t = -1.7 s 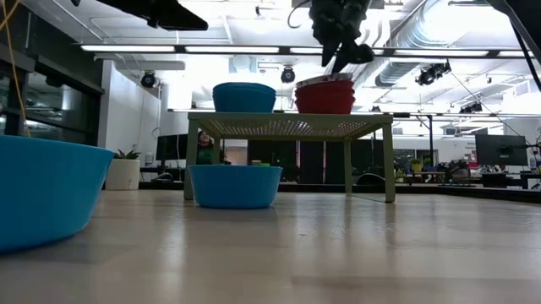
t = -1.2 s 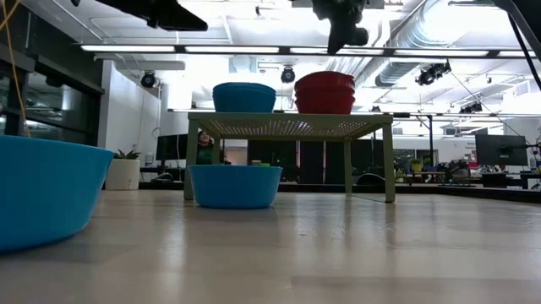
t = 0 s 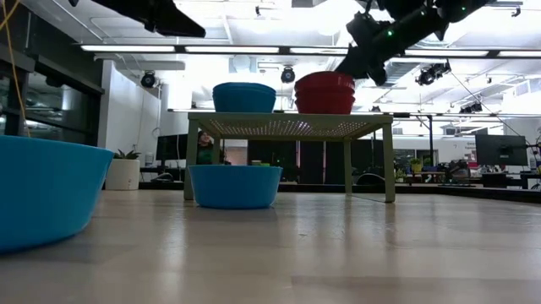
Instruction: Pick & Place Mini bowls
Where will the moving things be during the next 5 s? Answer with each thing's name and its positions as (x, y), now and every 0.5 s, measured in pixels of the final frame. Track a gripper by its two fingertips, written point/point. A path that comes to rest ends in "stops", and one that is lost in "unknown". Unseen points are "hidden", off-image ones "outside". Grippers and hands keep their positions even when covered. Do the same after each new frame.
blue mini bowl: (235, 187) (235, 187) (235, 187) (235, 187) (235, 187) (235, 187) (235, 187) (235, 187) (232, 186) (233, 153) (246, 72)
robot's left gripper: (205, 32)/(204, 31) (205, 32)/(204, 30) (206, 29)/(203, 25) (210, 32)/(203, 25) (235, 55)/(227, 48) (236, 120)/(229, 119) (227, 159)/(222, 161) (224, 175)/(217, 177) (219, 177)/(218, 177) (216, 171)/(215, 171) (231, 57)/(231, 57)
robot's right gripper: (329, 80)/(329, 80) (329, 78)/(329, 78) (339, 30)/(339, 30) (364, 26)/(364, 26) (414, 19)/(414, 19) (429, 6)/(429, 6) (435, 10)/(435, 10) (437, 12)/(437, 12) (437, 13)/(437, 13) (438, 12)/(438, 12) (441, 17)/(441, 17)

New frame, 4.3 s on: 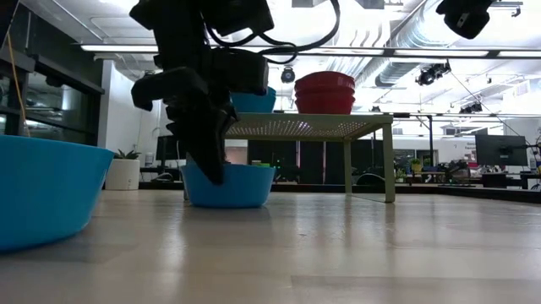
blue mini bowl: (227, 186) (241, 104) (254, 23) (242, 51) (250, 71) (255, 88) (251, 87) (249, 93) stops
robot's left gripper: (219, 177)/(218, 177) (223, 118)/(223, 118) (251, 6)/(251, 6) (242, 41)/(242, 41) (249, 66)/(249, 66) (256, 82)/(256, 82) (257, 81)/(258, 81) (265, 52)/(267, 51) (254, 33)/(255, 31) outside outside
robot's right gripper: (438, 12)/(438, 12) (439, 14)/(439, 14) (441, 17)/(441, 17) (441, 17)/(441, 17) (441, 17)/(441, 17) (442, 18)/(442, 18) (444, 19)/(444, 19) (448, 23)/(448, 23) (464, 19)/(464, 19) (467, 17)/(467, 17) (468, 16)/(468, 16)

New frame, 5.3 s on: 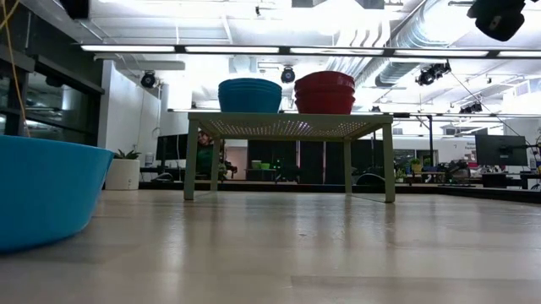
blue mini bowl: (25, 191) (25, 191) (25, 191) (25, 191) (12, 189) (103, 88) (189, 25) (222, 31) (240, 55) (250, 73) (249, 82)
robot's left gripper: (94, 15)/(84, 0) (62, 81)/(51, 69) (9, 134)/outside outside outside (114, 94)/(114, 94) (175, 36)/(175, 36) (212, 41)/(212, 41) (236, 64)/(236, 64) (227, 74)/(227, 74) (228, 83)/(228, 83)

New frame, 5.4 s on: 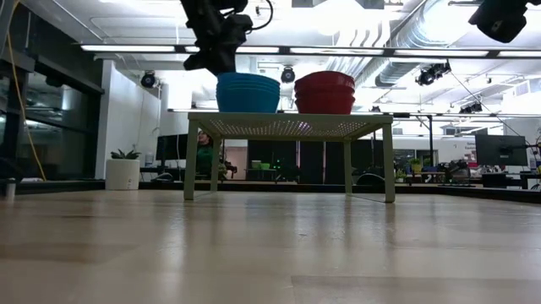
red mini bowl: hidden hidden hidden hidden hidden hidden hidden hidden (17, 133) (131, 102) (257, 32)
robot's left gripper: (228, 85)/(232, 82) (222, 67)/(227, 63) (189, 47)/(190, 40) (135, 23)/(135, 14) outside outside outside outside outside (122, 119)/(122, 119) (259, 29)/(259, 28)
robot's right gripper: (470, 22)/(470, 22) (474, 26)/(474, 26) (474, 26)/(474, 26) (471, 28)/(471, 28) (468, 31)/(468, 31) (467, 31)/(467, 31) (467, 32)/(467, 32) (467, 32)/(467, 32) (466, 33)/(466, 33) (454, 65)/(454, 65) (414, 24)/(414, 24)

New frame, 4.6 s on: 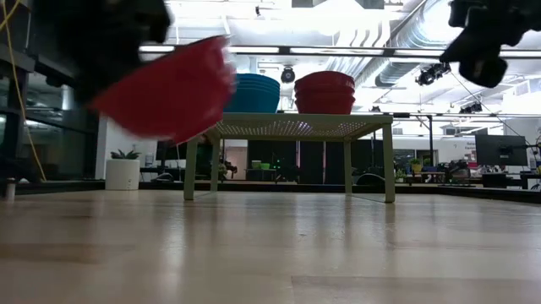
red mini bowl: (169, 92) (279, 17) (303, 2) (305, 2) (307, 3) (310, 4) (323, 7) (322, 8) (320, 7) stops
robot's left gripper: (154, 109)/(154, 108) (270, 9)/(270, 9) outside outside outside outside outside outside outside outside outside
robot's right gripper: (443, 62)/(443, 62) (405, 14)/(405, 14) outside outside outside outside (333, 5)/(334, 5) (334, 8)/(334, 9) (331, 10)/(332, 11) (330, 12)/(330, 12) (327, 17)/(327, 17)

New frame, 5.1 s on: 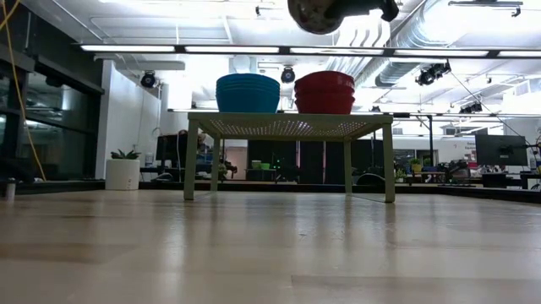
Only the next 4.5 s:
red mini bowl: (317, 8) (328, 9) (340, 10) (334, 35) (328, 59) (327, 69) (327, 71) (324, 74) (324, 76) (324, 79)
robot's left gripper: outside outside outside (139, 11)/(143, 9) (133, 24)/(136, 18) (141, 39)/(139, 29) (149, 69)/(147, 58) (149, 72)/(147, 61) stops
robot's right gripper: (326, 16)/(327, 16) (332, 8)/(333, 9) (345, 29)/(345, 30) (341, 58)/(341, 59) (337, 76)/(337, 77) (339, 81)/(340, 81) stops

